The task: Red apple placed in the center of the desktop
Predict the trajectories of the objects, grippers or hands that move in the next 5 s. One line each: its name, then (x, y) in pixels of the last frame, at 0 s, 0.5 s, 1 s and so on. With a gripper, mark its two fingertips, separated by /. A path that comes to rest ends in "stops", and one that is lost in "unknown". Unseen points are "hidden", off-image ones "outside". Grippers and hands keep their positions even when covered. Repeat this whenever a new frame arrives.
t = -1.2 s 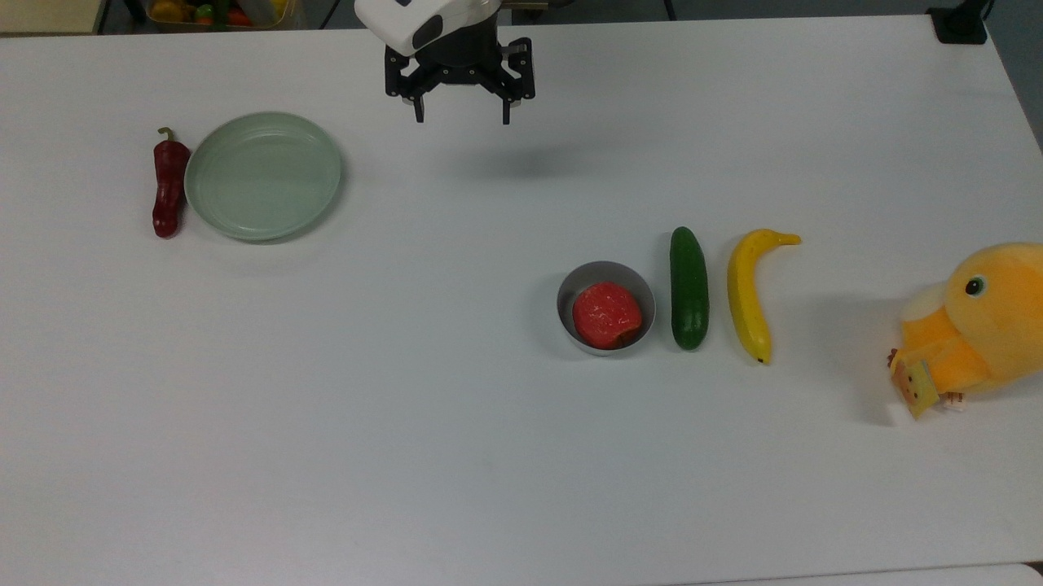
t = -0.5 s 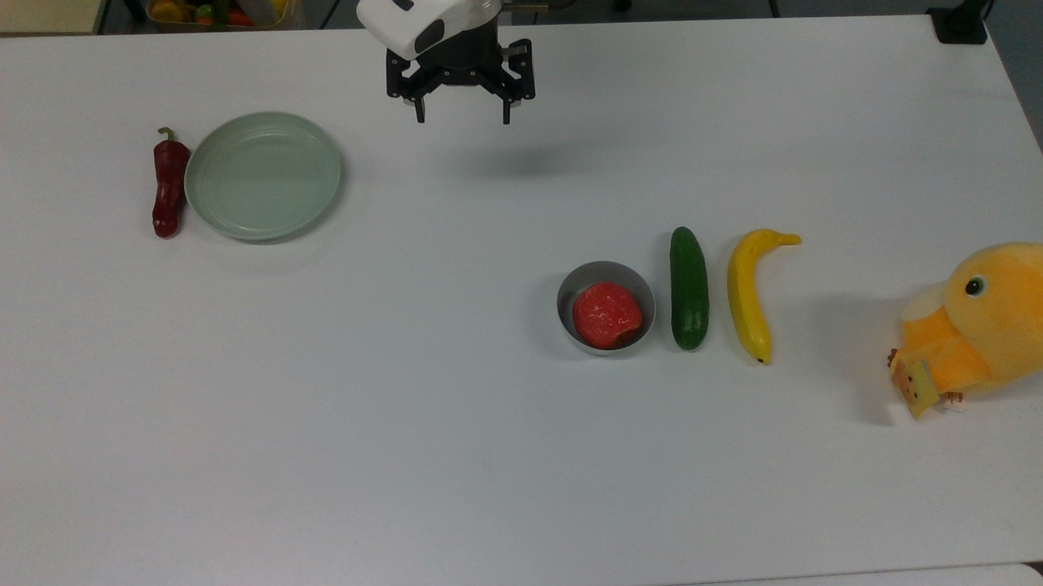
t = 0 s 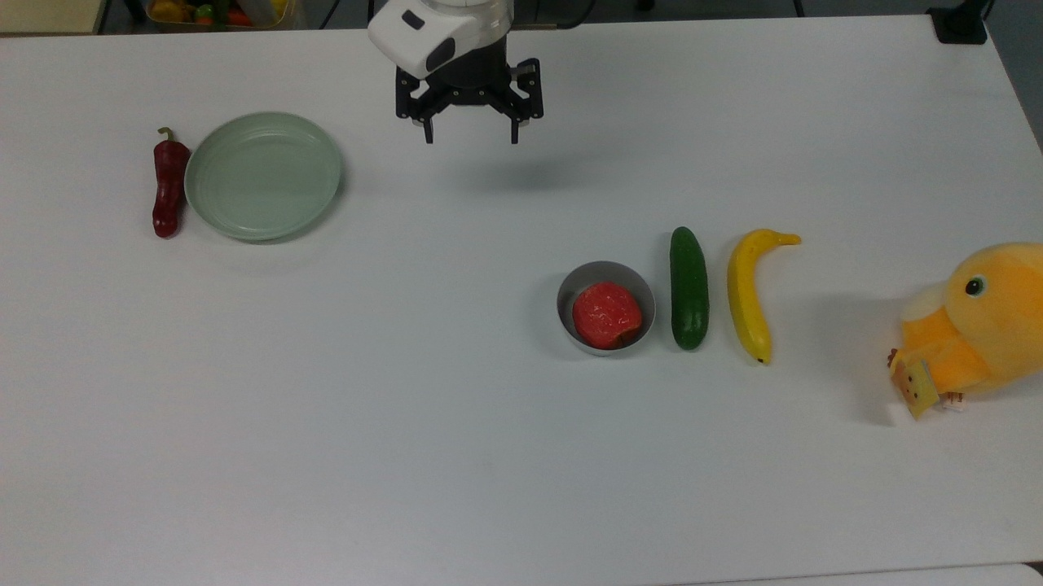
red apple: (608, 316) (608, 316) (608, 316) (608, 316) (614, 315) (624, 314) (575, 265) (508, 219) (444, 208) (441, 227) (440, 256)
gripper: (434, 135)/(511, 135) (499, 209)/(577, 211) (567, 291)/(644, 290) (577, 319)/(651, 317) (581, 324)/(636, 322) (598, 320)/(653, 317) (584, 283)/(646, 281) (473, 217)/(534, 218) (414, 209)/(471, 211) (415, 236)/(468, 237) (416, 260)/(468, 261)

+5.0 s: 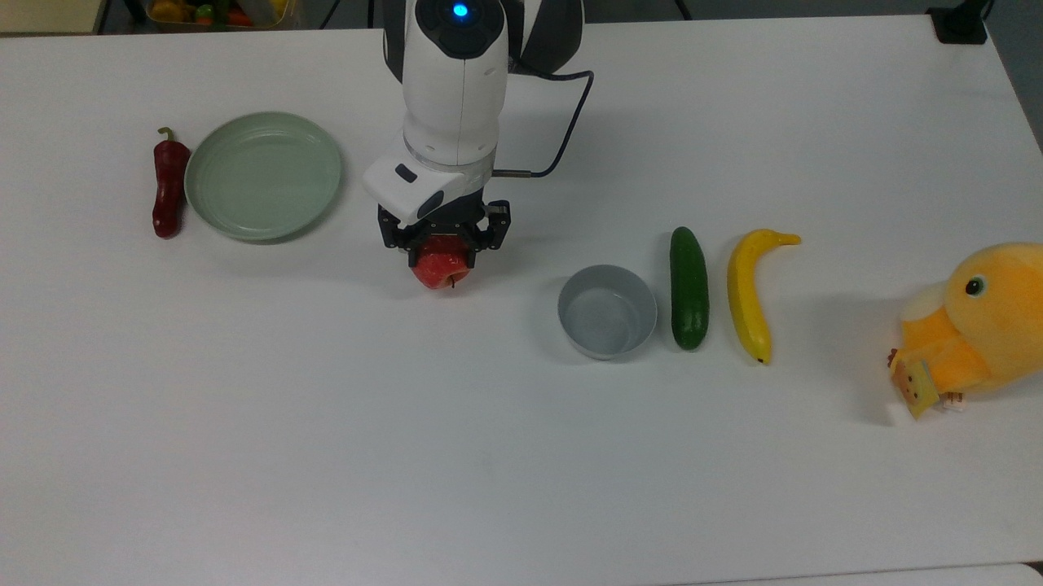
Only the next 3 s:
gripper: (416, 260)/(469, 261) (418, 264)/(471, 264) (409, 261)/(481, 262) (426, 259)/(500, 258) (417, 147)/(501, 149) (398, 82)/(482, 95) (406, 90)/(488, 99)

